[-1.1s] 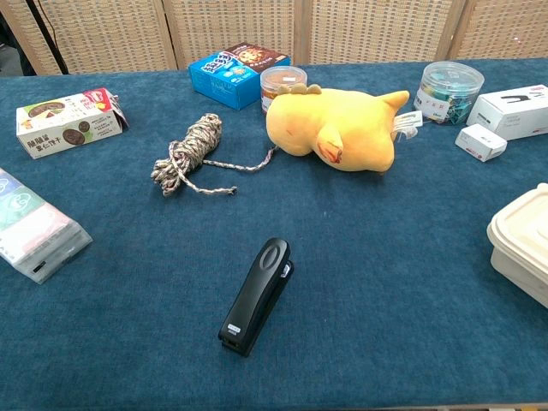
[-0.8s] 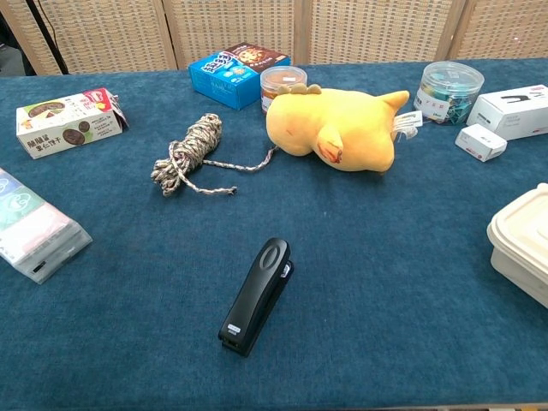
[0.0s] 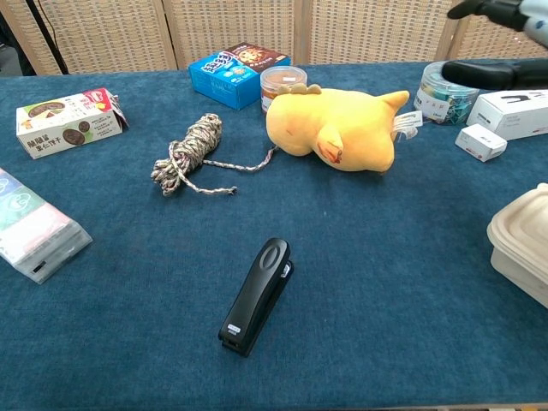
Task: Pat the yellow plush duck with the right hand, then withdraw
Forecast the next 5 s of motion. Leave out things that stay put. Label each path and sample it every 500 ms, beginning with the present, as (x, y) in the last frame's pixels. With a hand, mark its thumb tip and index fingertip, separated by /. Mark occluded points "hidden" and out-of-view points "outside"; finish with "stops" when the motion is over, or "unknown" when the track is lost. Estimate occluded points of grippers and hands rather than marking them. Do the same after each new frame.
yellow plush duck: (335, 128) (335, 128) (335, 128) (335, 128) (342, 129) (346, 127) (334, 130) (336, 129) (348, 126) (337, 129) (334, 130)
five-fingered robot hand: (445, 70)/(450, 15) (303, 89)/(330, 45) (263, 93)/(301, 56) (256, 100)/(298, 69) (289, 109)/(330, 83) (317, 99)/(355, 74) (296, 89)/(332, 58) (251, 104)/(291, 65) (299, 110)/(337, 78) (343, 110)/(378, 83) (340, 97)/(374, 68)

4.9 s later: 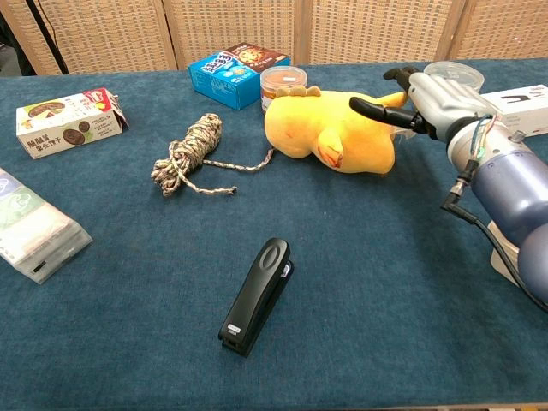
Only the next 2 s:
five-fingered robot hand: (352, 103)/(385, 76) (290, 74)/(329, 33) (372, 50)/(421, 0) outside outside

